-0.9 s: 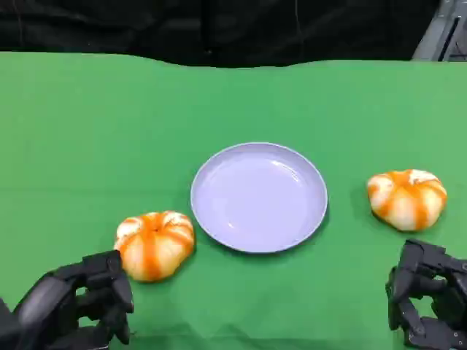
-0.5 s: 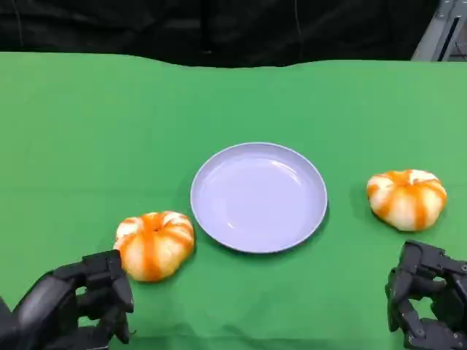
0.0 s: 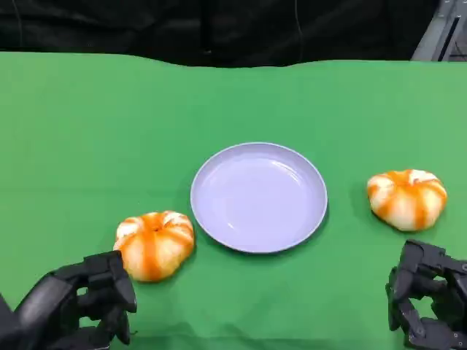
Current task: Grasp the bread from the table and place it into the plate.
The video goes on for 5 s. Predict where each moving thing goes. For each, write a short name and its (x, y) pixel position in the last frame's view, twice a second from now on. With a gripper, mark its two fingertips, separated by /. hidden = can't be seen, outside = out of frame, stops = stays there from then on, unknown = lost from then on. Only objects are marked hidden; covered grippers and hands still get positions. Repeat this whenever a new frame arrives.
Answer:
orange-striped bread bun: (155, 246) (155, 246) (155, 246) (155, 246) (155, 245) (158, 243) (162, 240) (157, 229) (155, 204) (204, 182) (248, 177)
left gripper: (128, 342)/(134, 310) (154, 324)/(163, 252) (172, 308)/(182, 214) (172, 299)/(181, 209) (160, 288)/(165, 216) (159, 279)/(162, 219) (166, 271)/(171, 219) (160, 258)/(161, 209) (157, 233)/(157, 184) (204, 212)/(207, 161) (246, 206)/(252, 157)
right gripper: (401, 305)/(393, 328) (398, 305)/(390, 329) (397, 305)/(389, 330) (397, 305)/(389, 330) (396, 306)/(388, 330) (395, 307)/(387, 331) (392, 309)/(385, 332) stops

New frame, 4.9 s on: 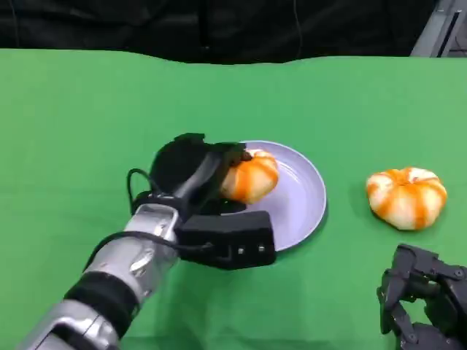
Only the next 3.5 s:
orange-striped bread bun: (245, 176) (258, 179) (256, 194) (255, 208) (255, 217) stops
left gripper: (244, 206)/(250, 157) (255, 206)/(263, 158) (255, 194)/(262, 135) (255, 181)/(260, 112) (228, 163)/(250, 131) (117, 343)/(115, 324) (123, 322)/(110, 337) (121, 315)/(112, 333)
right gripper: (392, 308)/(385, 332) (389, 311)/(382, 335) (388, 311)/(381, 334) (388, 310)/(381, 333) (389, 310)/(382, 332) (396, 311)/(388, 334) (404, 310)/(397, 332) (404, 310)/(397, 332)

